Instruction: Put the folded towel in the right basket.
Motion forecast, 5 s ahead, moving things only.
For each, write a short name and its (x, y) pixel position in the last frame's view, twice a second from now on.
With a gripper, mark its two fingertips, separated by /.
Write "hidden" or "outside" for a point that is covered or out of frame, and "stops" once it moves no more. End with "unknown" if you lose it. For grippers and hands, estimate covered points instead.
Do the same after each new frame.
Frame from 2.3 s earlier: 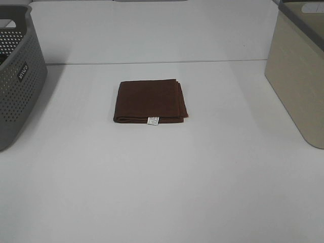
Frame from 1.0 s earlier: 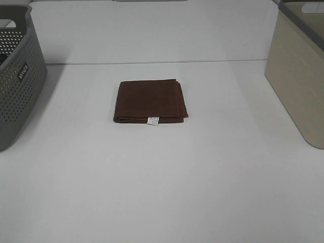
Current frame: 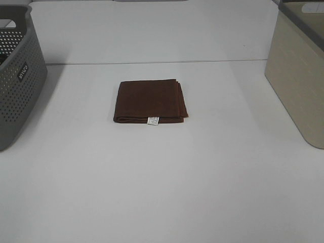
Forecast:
black robot gripper: outside outside outside outside outside outside outside (209, 32)/(236, 34) (179, 69)/(200, 77) (171, 90)/(191, 98) (169, 97)/(180, 101)

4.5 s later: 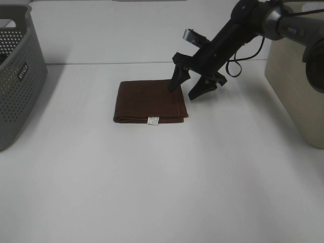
folded brown towel: (150, 101) (150, 101) (157, 85) (176, 45) (215, 7) (274, 5) (309, 4) hidden hidden hidden hidden
black robot gripper: (170, 91)/(191, 99) (169, 98)/(179, 101) (169, 83)/(173, 83) (171, 38)/(174, 39) outside outside outside outside outside outside outside

